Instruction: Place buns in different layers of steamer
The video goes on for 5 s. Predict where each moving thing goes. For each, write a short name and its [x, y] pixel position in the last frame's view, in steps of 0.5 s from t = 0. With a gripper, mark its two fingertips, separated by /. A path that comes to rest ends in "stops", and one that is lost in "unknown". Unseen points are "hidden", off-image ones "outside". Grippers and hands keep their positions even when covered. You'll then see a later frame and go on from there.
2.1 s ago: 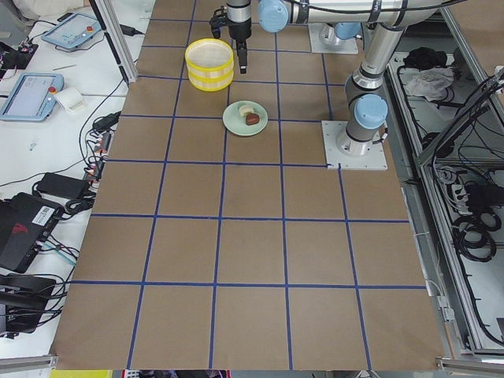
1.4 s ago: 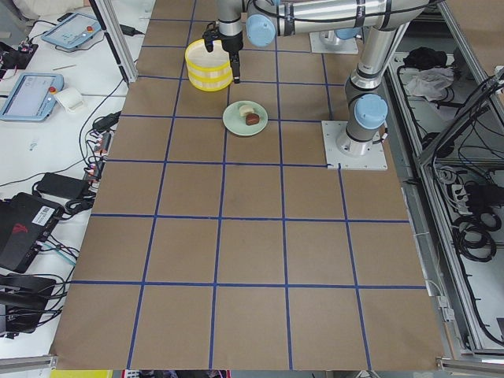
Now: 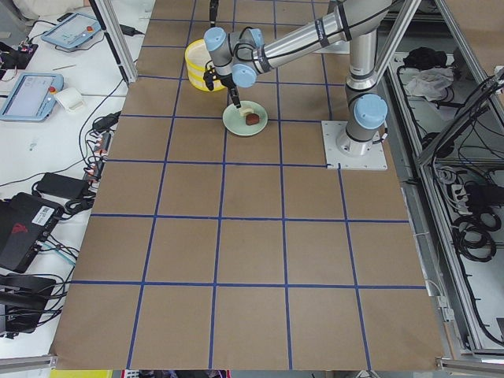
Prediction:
white bun: [246, 109] [246, 109] [246, 109] [246, 109] [246, 109] [244, 108] [240, 105] [236, 101] [227, 88] [215, 69] [207, 59]
yellow steamer layer: [209, 58] [209, 58] [209, 58] [209, 56] [208, 51] [209, 43] [212, 30] [216, 18] [217, 13] stops
robot's left gripper: [239, 107]/[236, 96] [240, 109]/[237, 99] [241, 111]/[238, 102] [243, 113]/[240, 103] [245, 114]/[242, 105] [245, 113]/[243, 107] [244, 112]/[243, 107] [237, 106]/[237, 105] [220, 87]/[220, 85] [205, 65]/[205, 64] [204, 57]/[204, 55]
robot's right gripper: [213, 27]/[215, 17] [208, 44]/[211, 34] [209, 48]/[212, 40] [210, 47]/[211, 44] [210, 43]/[210, 42] [209, 28]/[209, 27] [213, 5]/[213, 4] outside stops

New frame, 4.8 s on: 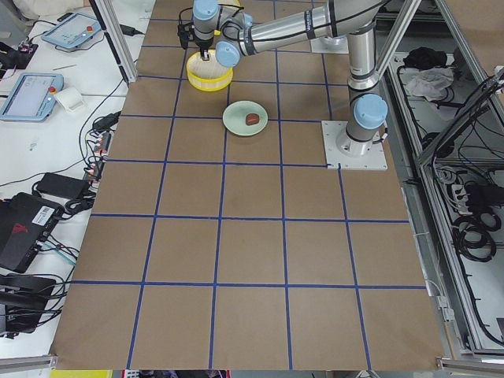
white bun: [207, 57] [206, 63] [205, 69] [204, 74] [204, 74] [204, 74] hidden hidden hidden hidden hidden
yellow steamer layer: [217, 13] [217, 13] [217, 13] [217, 13] [217, 13] [215, 23] [212, 35] [208, 47] [207, 54] [208, 57] [209, 58]
robot's left gripper: [203, 57]/[203, 56] [205, 59]/[205, 58] [207, 66]/[205, 55] [206, 65]/[204, 48] [210, 75]/[208, 59] [215, 92]/[213, 78] [232, 111]/[228, 97] [244, 119]/[239, 105] [247, 123]/[243, 110] [250, 124]/[246, 112] [250, 122]/[247, 115]
robot's right gripper: outside [215, 0]/outside [215, 0]/outside [216, 0]/outside [216, 1]/outside [216, 9]/[216, 8] [214, 25]/[215, 24] [211, 36]/[212, 35] [212, 41]/[213, 41] stops

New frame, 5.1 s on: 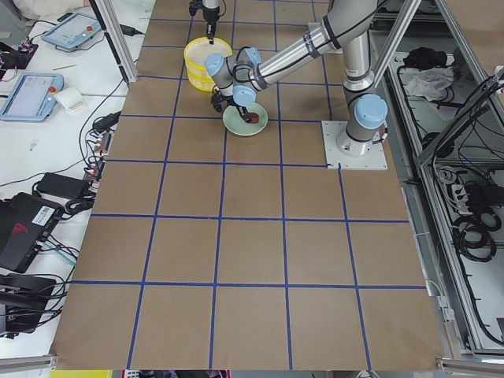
brown bun: [252, 119] [241, 111] [230, 103] [219, 93] [208, 75] [206, 63] [206, 53] [203, 52] [198, 56] [197, 54] [196, 51]
robot's left gripper: [250, 122]/[248, 116] [239, 117]/[238, 115] [223, 104]/[222, 102] [216, 97]/[216, 95] [205, 79]/[205, 77] [202, 59]/[200, 57] [204, 49]/[203, 47] [205, 50]/[204, 48] [207, 53]/[200, 43] [207, 55]/[198, 38] [214, 68]/[209, 51]
robot's right gripper: [212, 44]/[212, 43] [212, 45]/[213, 44] [212, 45]/[213, 44] [212, 46]/[213, 42] [209, 32]/[212, 23] [223, 4]/outside outside stops

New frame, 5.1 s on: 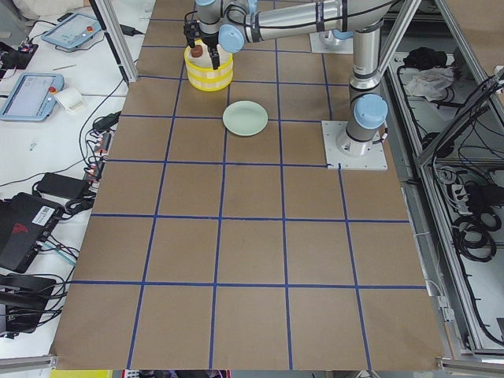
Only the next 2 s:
robot's left gripper: [215, 69]/[210, 52] [226, 75]/[224, 59] [242, 74]/[241, 59] [246, 72]/[244, 57] [246, 72]/[244, 57]

